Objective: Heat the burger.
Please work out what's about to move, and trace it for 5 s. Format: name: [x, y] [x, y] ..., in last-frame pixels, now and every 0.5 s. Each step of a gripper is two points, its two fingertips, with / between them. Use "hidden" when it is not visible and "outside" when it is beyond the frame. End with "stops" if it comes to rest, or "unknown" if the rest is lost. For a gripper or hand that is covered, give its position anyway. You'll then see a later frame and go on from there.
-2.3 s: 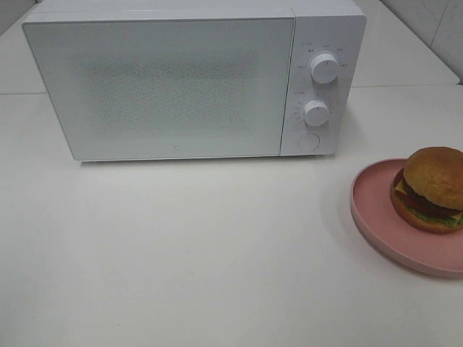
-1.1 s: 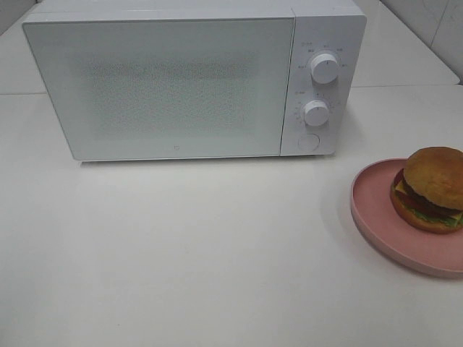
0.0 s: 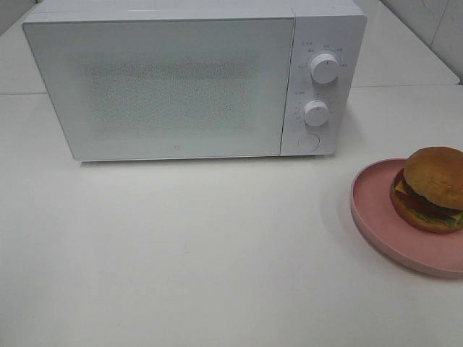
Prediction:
right gripper: outside outside outside outside [392, 109]/[406, 80] [306, 166]/[319, 132] [284, 166]/[296, 146] [296, 133]/[301, 128] [313, 118]/[315, 114] [308, 141]/[311, 136] [307, 149]/[310, 145]

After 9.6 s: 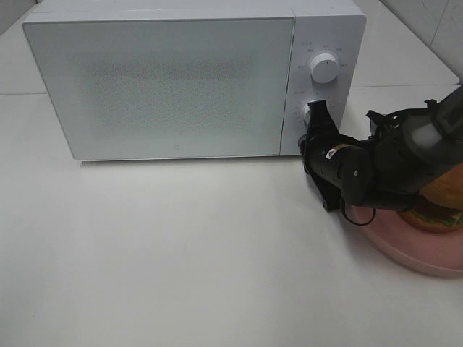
white microwave door: [168, 88] [168, 88] [167, 91] [153, 117] [122, 149] [92, 169] stops
right gripper: [302, 145]/[305, 140] [301, 145]/[304, 140] [301, 145]/[304, 140] [301, 145]/[304, 140] [301, 136]/[304, 131] [296, 125]/[300, 120] [276, 131]/[283, 125] [257, 138]/[265, 130] [245, 148]/[258, 139] [267, 172]/[290, 159] [289, 197]/[323, 179]

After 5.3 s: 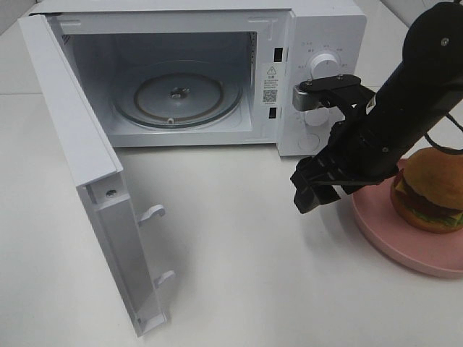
pink plate: [427, 218] [427, 218] [427, 217] [426, 216] [426, 214] [420, 210] [394, 197] [414, 210] [395, 211] [354, 200] [296, 192]
burger: [433, 190] [433, 190] [433, 190] [432, 187] [432, 184] [426, 179] [401, 166] [421, 179] [381, 177] [346, 167] [279, 158]
right gripper: [302, 211]/[343, 192] [328, 213]/[381, 199] [326, 230]/[375, 216] [335, 230]/[371, 218] [345, 231]/[367, 220] [351, 231]/[363, 220] [347, 228]/[357, 217] [373, 241]/[381, 228] [376, 249]/[381, 233] [347, 247]/[352, 226] [321, 234]/[326, 213]

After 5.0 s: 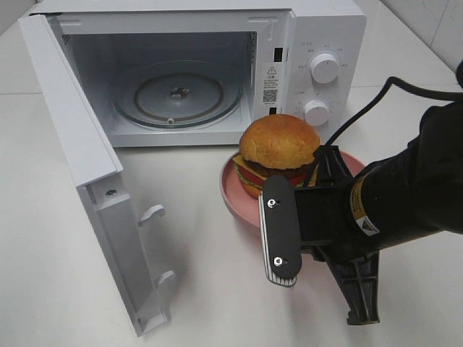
pink plate: [296, 192] [250, 175] [217, 159] [195, 147] [188, 121] [187, 104] [188, 100] stops
burger: [279, 158] [226, 144] [191, 132] [171, 122] [166, 98] [169, 80] [173, 76] [176, 75] stops
right gripper: [321, 234]/[326, 213] [296, 216]/[294, 195] [269, 198]/[266, 178] [242, 181]/[239, 163] [226, 152]/[223, 135] [218, 134]/[215, 117] [214, 129]/[212, 114] [211, 128]/[209, 114] [205, 130]/[209, 115] [201, 131]/[219, 117] [219, 151]/[248, 133]

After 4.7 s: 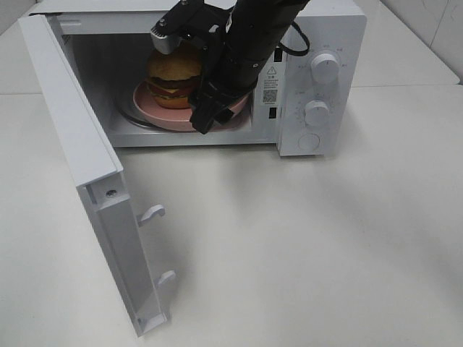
right gripper: [201, 130]/[225, 119] [231, 164]/[263, 143] [273, 175]/[310, 151] [371, 160]/[406, 140] [462, 139]/[462, 123] outside outside outside outside outside outside

